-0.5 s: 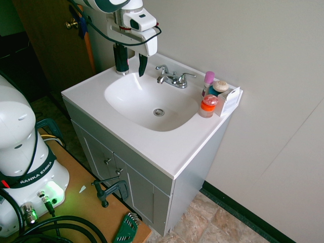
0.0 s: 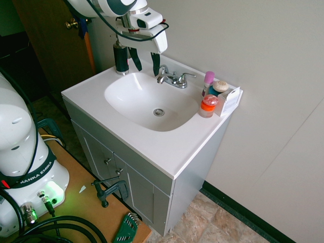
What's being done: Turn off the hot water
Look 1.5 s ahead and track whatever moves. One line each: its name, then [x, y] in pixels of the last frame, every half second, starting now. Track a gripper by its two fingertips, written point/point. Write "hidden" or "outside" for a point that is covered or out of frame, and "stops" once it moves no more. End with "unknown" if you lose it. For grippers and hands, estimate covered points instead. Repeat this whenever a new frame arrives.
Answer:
gripper: [156, 74]/[141, 69] [169, 70]/[155, 68] [170, 68]/[157, 67] [170, 65]/[157, 64]

